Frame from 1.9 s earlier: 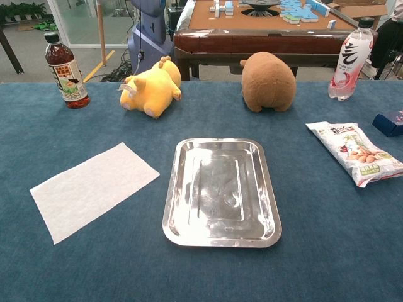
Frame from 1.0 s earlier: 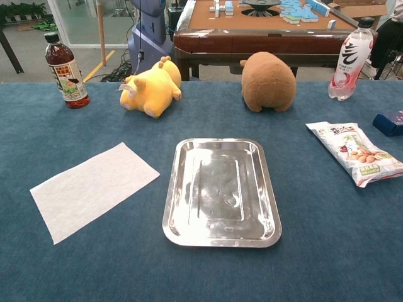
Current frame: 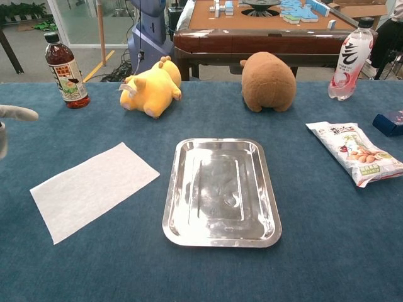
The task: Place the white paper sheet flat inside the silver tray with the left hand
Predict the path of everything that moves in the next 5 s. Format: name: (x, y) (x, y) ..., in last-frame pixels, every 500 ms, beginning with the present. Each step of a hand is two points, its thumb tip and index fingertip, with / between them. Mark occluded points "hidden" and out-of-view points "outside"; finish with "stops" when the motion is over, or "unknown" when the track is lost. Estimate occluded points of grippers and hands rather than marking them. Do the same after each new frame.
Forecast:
white paper sheet: (91, 188) (91, 188) (91, 188) (91, 188) (91, 188) (91, 188) (91, 188) (91, 188) (91, 188) (97, 184) (100, 181)
five-fingered robot hand: (2, 125)/(37, 116) (11, 167)/(44, 147) (17, 197)/(49, 169) (18, 207)/(50, 178) (21, 214)/(54, 182) (22, 216)/(53, 184) (26, 216)/(55, 187) (30, 215)/(57, 187) (34, 214)/(59, 188) (46, 201)/(63, 185) (49, 195)/(64, 184)

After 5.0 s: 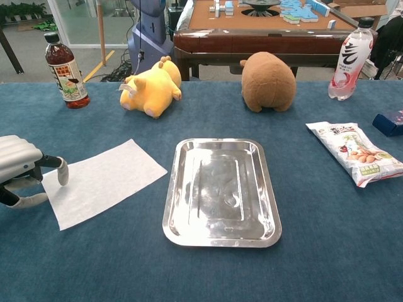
white paper sheet: (100, 181) (97, 181) (104, 178) (109, 174) (97, 164) (92, 145) (92, 138) (97, 144) (100, 165) (109, 182) (129, 210)
five-fingered robot hand: (49, 195)/(64, 184) (48, 190)/(52, 189) (46, 181)/(49, 180) (42, 169)/(46, 168) (41, 150)/(44, 148) (47, 129)/(50, 127) (51, 118)/(54, 115) (52, 118)/(55, 115) (54, 139)/(58, 136) (57, 159)/(62, 157) (72, 178)/(76, 177)

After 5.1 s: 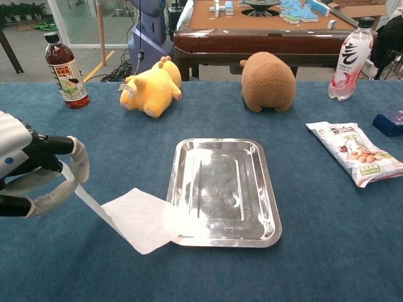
white paper sheet: (133, 216) (146, 223) (159, 220) (171, 204) (174, 189) (174, 178) (178, 177) (186, 194) (191, 201) stops
five-fingered robot hand: (76, 182)/(80, 181) (91, 181)/(96, 180) (107, 181)/(112, 180) (122, 170)/(127, 170) (124, 154)/(128, 153) (128, 145)/(132, 143) (133, 153)/(137, 151) (141, 180)/(145, 178) (141, 201)/(160, 166) (130, 194)/(150, 159) (124, 188)/(170, 166)

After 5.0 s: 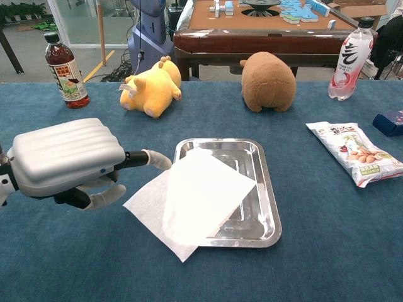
white paper sheet: (191, 201) (191, 201) (191, 201) (191, 201) (192, 201) (196, 200) (199, 201) (203, 199) (204, 196) (205, 190) (205, 188)
five-fingered robot hand: (124, 188)/(170, 166) (133, 194)/(175, 187) (149, 214)/(190, 207) (154, 216)/(192, 210) (152, 219)/(185, 214) (158, 223)/(189, 217) (165, 223)/(195, 218) (173, 223)/(201, 218) (179, 219)/(206, 214) (183, 215)/(210, 209) (187, 211)/(213, 206)

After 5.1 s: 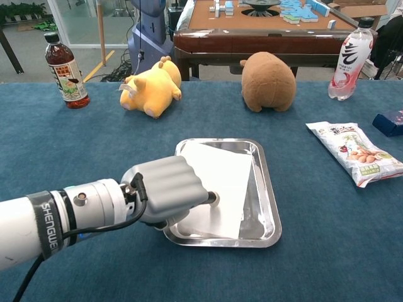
white paper sheet: (205, 188) (205, 188) (205, 188) (206, 193) (217, 195) (220, 192) stops
five-fingered robot hand: (188, 211)/(214, 205) (174, 198)/(201, 192) (156, 199)/(183, 193) (159, 212)/(186, 205) (168, 219)/(196, 211) (171, 216)/(200, 207) (169, 215)/(200, 205) (168, 219)/(201, 208) (162, 200)/(193, 191) (158, 207)/(190, 198) (157, 214)/(189, 206)

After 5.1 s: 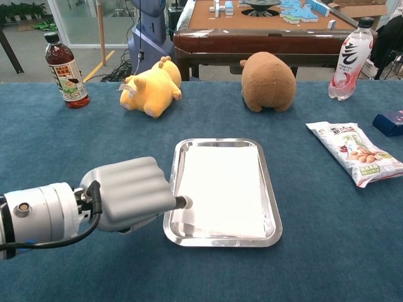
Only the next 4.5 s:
five-fingered robot hand: (157, 215)/(188, 207) (157, 224)/(187, 216) (157, 227)/(188, 219) (156, 228)/(189, 217) (155, 225)/(195, 211) (133, 196)/(177, 179) (77, 152)/(117, 143) (19, 116)/(48, 122) outside outside

